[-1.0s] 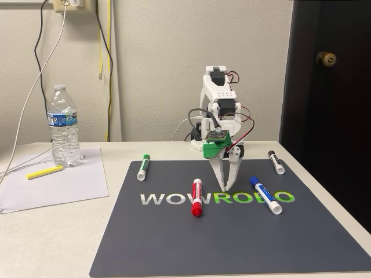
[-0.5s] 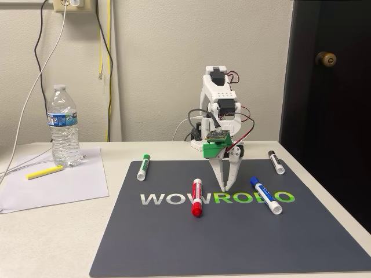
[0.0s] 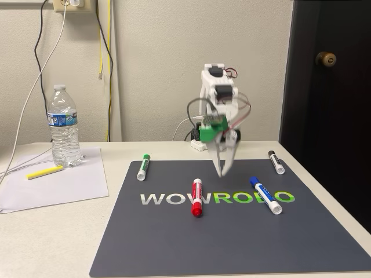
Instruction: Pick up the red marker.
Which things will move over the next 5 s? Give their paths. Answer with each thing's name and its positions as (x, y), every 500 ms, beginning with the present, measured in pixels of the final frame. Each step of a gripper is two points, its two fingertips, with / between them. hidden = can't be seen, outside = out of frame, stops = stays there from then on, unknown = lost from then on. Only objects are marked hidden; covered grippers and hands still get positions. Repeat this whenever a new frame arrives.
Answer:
red marker: (197, 197) (197, 197) (197, 197) (197, 197) (197, 197) (197, 197) (196, 196) (191, 192) (193, 196) stops
white robot gripper: (220, 177)/(223, 176) (205, 141)/(208, 140) (183, 153)/(202, 154) (179, 175)/(202, 178) (183, 187)/(205, 189) (186, 196)/(207, 199) (188, 199)/(205, 203) (191, 199)/(196, 202) (190, 199)/(202, 201) stops

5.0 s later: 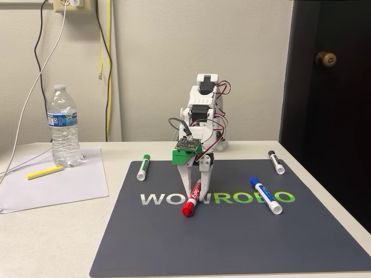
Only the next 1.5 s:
red marker: (194, 198) (195, 193) (212, 129) (217, 89)
white robot gripper: (190, 199)/(201, 201) (192, 194)/(203, 197) (210, 131)/(220, 134) (217, 93)/(223, 90)

